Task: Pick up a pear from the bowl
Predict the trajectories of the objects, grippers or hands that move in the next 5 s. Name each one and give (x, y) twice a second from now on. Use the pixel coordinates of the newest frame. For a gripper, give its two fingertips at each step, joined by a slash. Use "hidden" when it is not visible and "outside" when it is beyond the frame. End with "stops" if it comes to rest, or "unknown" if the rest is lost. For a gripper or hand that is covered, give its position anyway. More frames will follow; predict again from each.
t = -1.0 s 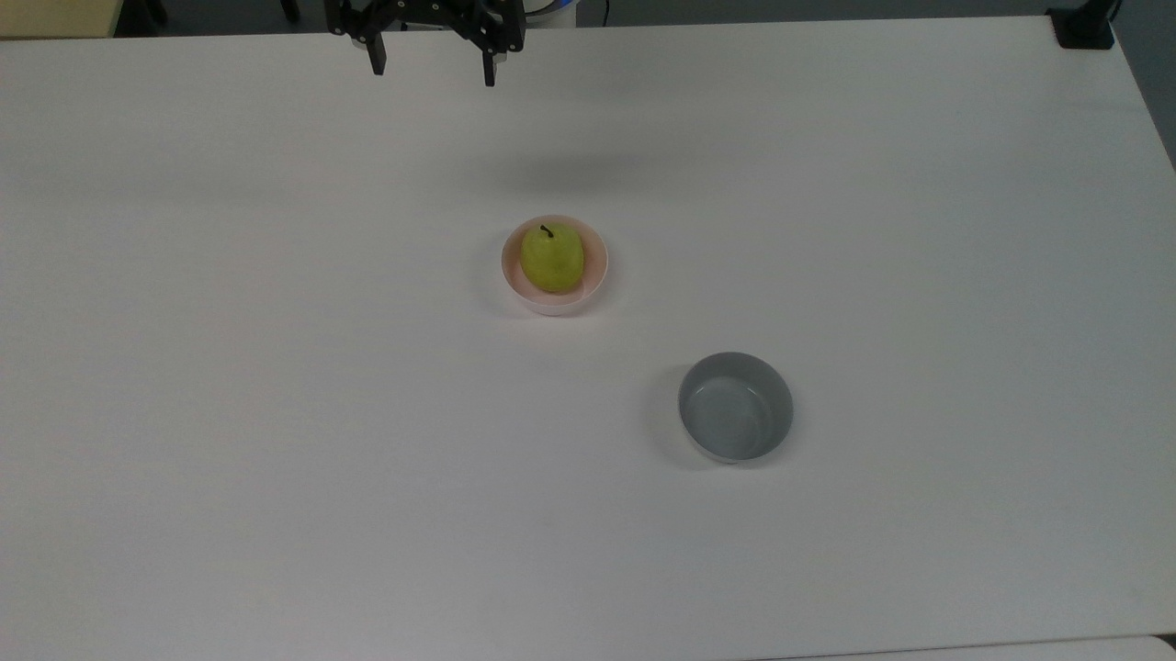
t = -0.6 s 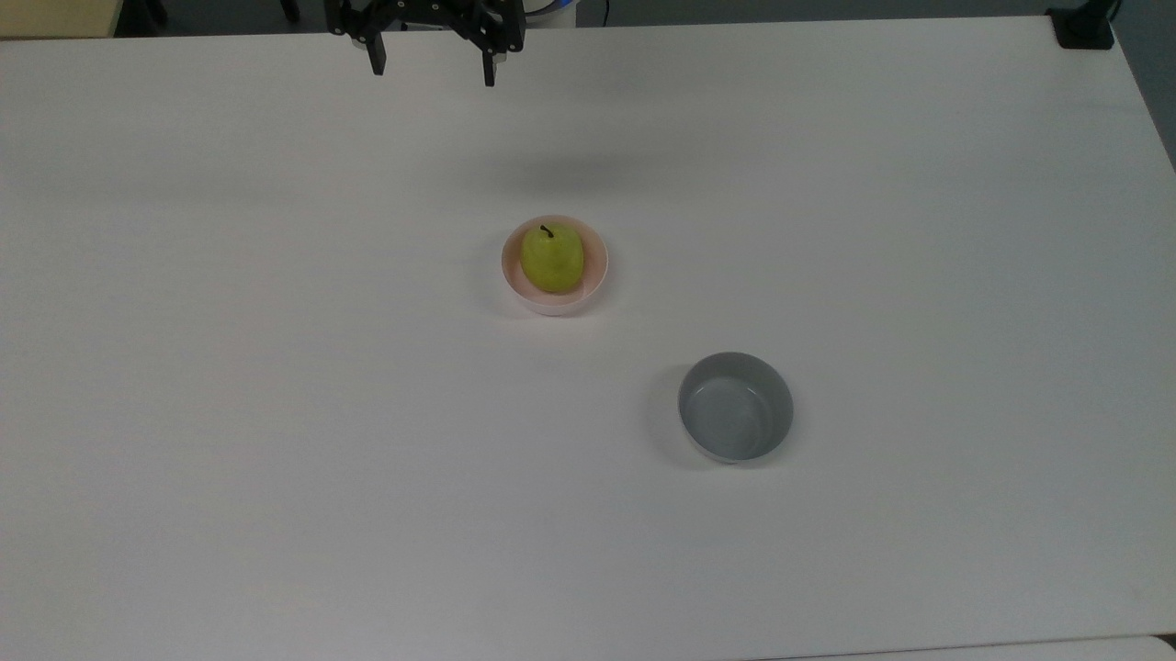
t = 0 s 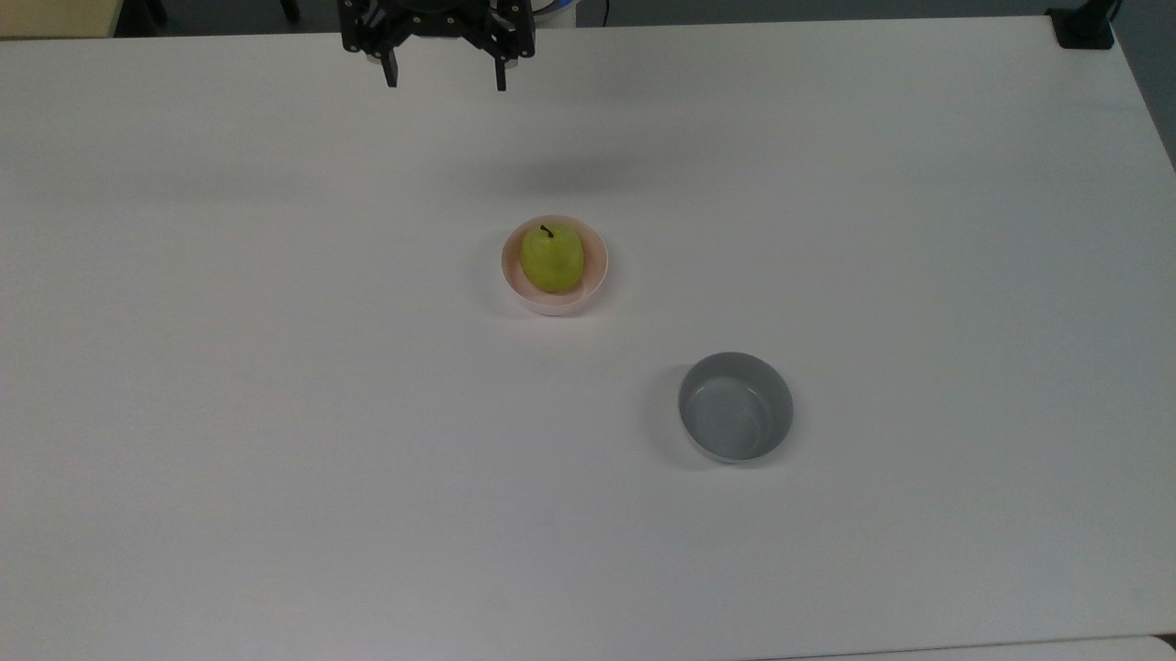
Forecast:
green pear: (553, 259) (553, 259) (553, 259) (553, 259) (553, 259) (553, 259) (553, 259) (551, 259) (535, 241) (464, 229) (412, 254)
gripper: (397, 78)/(496, 82) (435, 128)/(528, 120) (463, 188)/(548, 170) (487, 211)/(566, 190) (497, 238)/(573, 216) (515, 256)/(584, 233) (520, 259)/(581, 239) (527, 261)/(578, 244) (520, 234)/(576, 217) (448, 221)/(511, 210) (376, 243)/(438, 238)

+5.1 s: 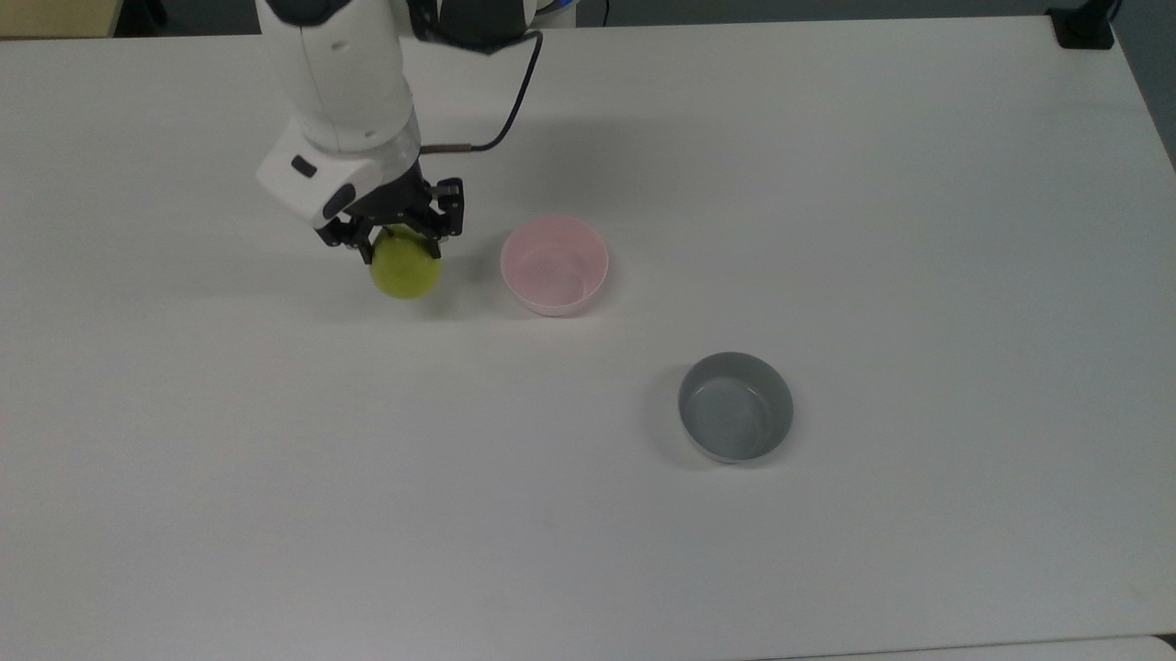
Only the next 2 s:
green pear: (404, 261) (386, 297) (377, 314) stops
gripper: (374, 253)/(434, 248) (342, 286)/(402, 284) (316, 287)/(402, 285) (407, 202)/(501, 207) (430, 103)/(528, 113)

